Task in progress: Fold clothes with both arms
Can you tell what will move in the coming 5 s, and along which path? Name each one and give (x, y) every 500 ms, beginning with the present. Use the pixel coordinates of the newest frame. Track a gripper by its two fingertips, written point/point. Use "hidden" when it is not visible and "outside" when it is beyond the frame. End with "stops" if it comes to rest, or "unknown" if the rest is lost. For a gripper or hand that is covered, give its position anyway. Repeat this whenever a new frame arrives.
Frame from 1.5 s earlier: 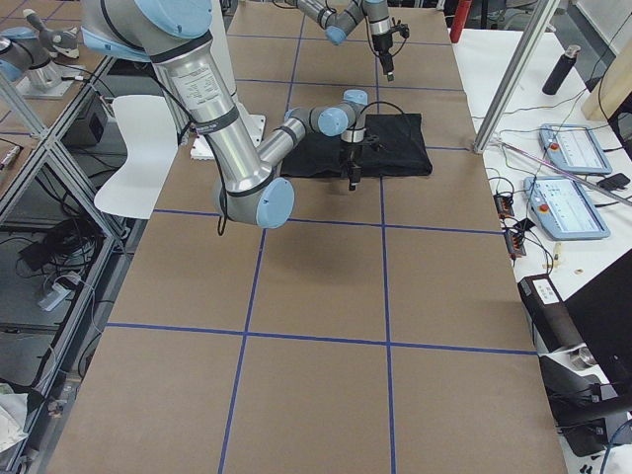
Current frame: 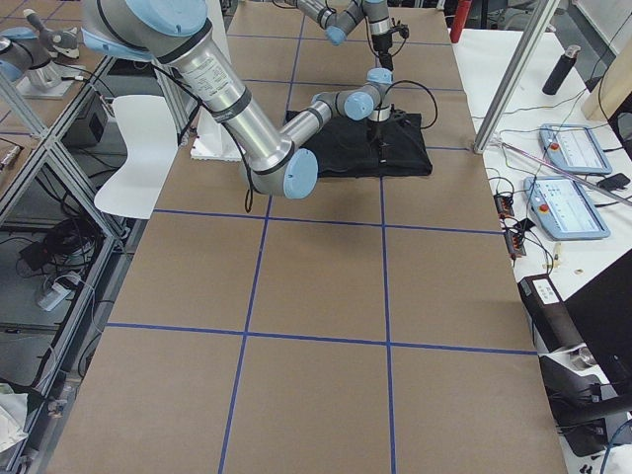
robot's left gripper: (386, 75)/(390, 82) (386, 75)/(390, 82) (386, 75)/(390, 82) (385, 75)/(389, 81) (385, 74)/(388, 80) (379, 72)/(382, 77) (353, 87)/(357, 88) (321, 98)/(326, 100) (298, 109)/(304, 111) (292, 112)/(298, 115) (292, 114)/(297, 117)
robot's right gripper: (372, 154)/(381, 166) (373, 161)/(382, 172) (375, 165)/(384, 176) (381, 173)/(391, 184) (386, 173)/(397, 185) (374, 147)/(381, 164) (357, 136)/(359, 156) (346, 136)/(346, 158) stops

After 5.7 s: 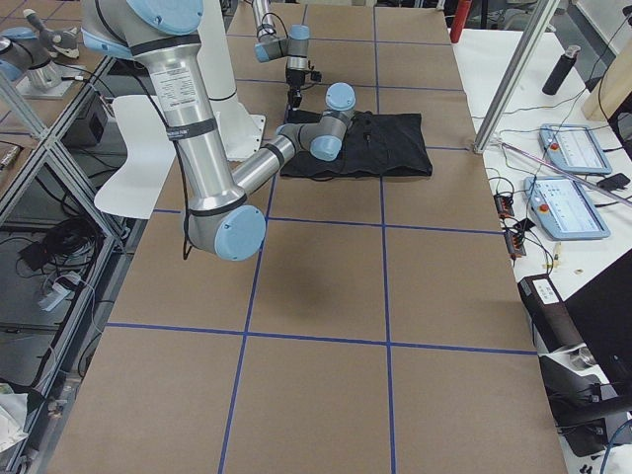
robot's right gripper: (339, 132)/(337, 155) (319, 131)/(314, 153) (305, 140)/(297, 158) (299, 145)/(290, 163) (297, 151)/(289, 168) (295, 154)/(287, 171) (295, 155)/(287, 171) stops

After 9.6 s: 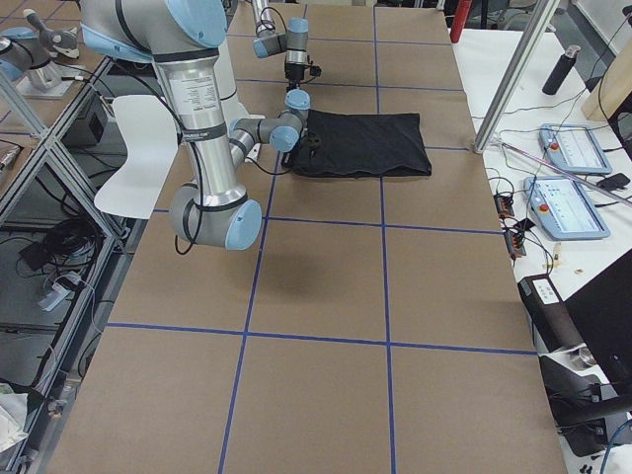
black folded shirt: (357, 144) (356, 143) (354, 142) (348, 141) (348, 140) (356, 140) (364, 139) (370, 139) (374, 139) stops
robot's left gripper: (292, 114)/(293, 114) (293, 112)/(293, 112) (291, 107)/(291, 107) (286, 104)/(286, 104) (284, 97)/(284, 97) (311, 87)/(311, 87) (347, 95)/(348, 95) (366, 94)/(366, 94) (378, 99)/(378, 99) (385, 97)/(385, 97) (389, 96)/(389, 96)
robot's right gripper: (291, 166)/(291, 167) (292, 164)/(292, 164) (289, 152)/(289, 152) (279, 149)/(279, 149) (284, 146)/(284, 146) (314, 136)/(313, 137) (340, 126)/(339, 127) (363, 133)/(363, 133) (380, 138)/(380, 138) (390, 146)/(389, 146) (395, 141)/(395, 142)

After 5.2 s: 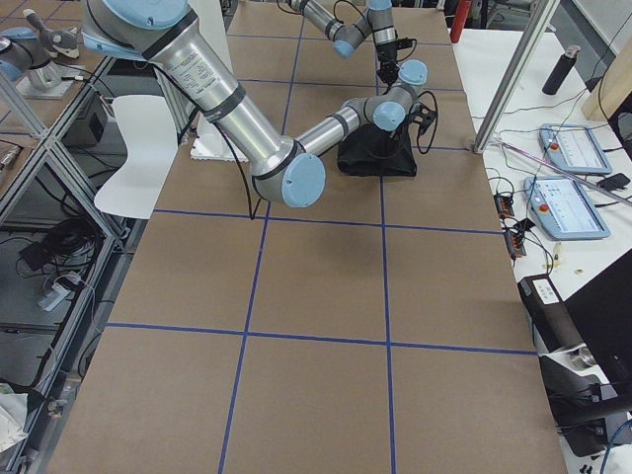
robot's left gripper: (392, 95)/(392, 95) (402, 97)/(402, 97) (405, 101)/(406, 101) (407, 102)/(407, 102) (407, 102)/(409, 102) (403, 97)/(418, 96) (402, 95)/(418, 95) (397, 94)/(413, 97) stops
robot's right gripper: (396, 140)/(396, 140) (398, 141)/(398, 142) (399, 148)/(399, 148) (400, 151)/(400, 151) (404, 145)/(400, 151) (417, 139)/(404, 155) (404, 125)/(392, 143) (391, 121)/(389, 140) (381, 137)/(388, 154) (369, 146)/(377, 161) (365, 152)/(370, 162)

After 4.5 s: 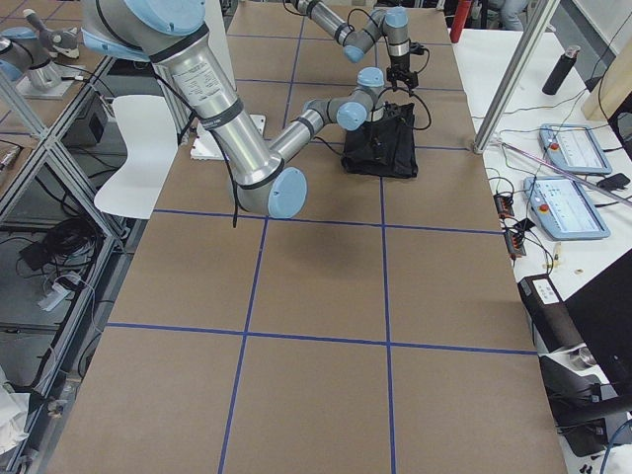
robot's left gripper: (395, 92)/(410, 97) (396, 92)/(410, 96) (396, 90)/(411, 95) (396, 89)/(411, 94) (396, 89)/(411, 94) (395, 89)/(410, 94) (396, 87)/(411, 91) (392, 72)/(402, 78) (391, 46)/(394, 54) (391, 18)/(389, 27) outside/(386, 10)
robot's right gripper: (370, 146)/(378, 161) (365, 151)/(371, 162) (369, 158)/(369, 158) (380, 155)/(380, 155) (382, 160)/(382, 160) (381, 164)/(384, 170) (388, 144)/(394, 159) (399, 134)/(404, 151) (405, 141)/(410, 160) (406, 181)/(415, 203) (401, 209)/(412, 235)

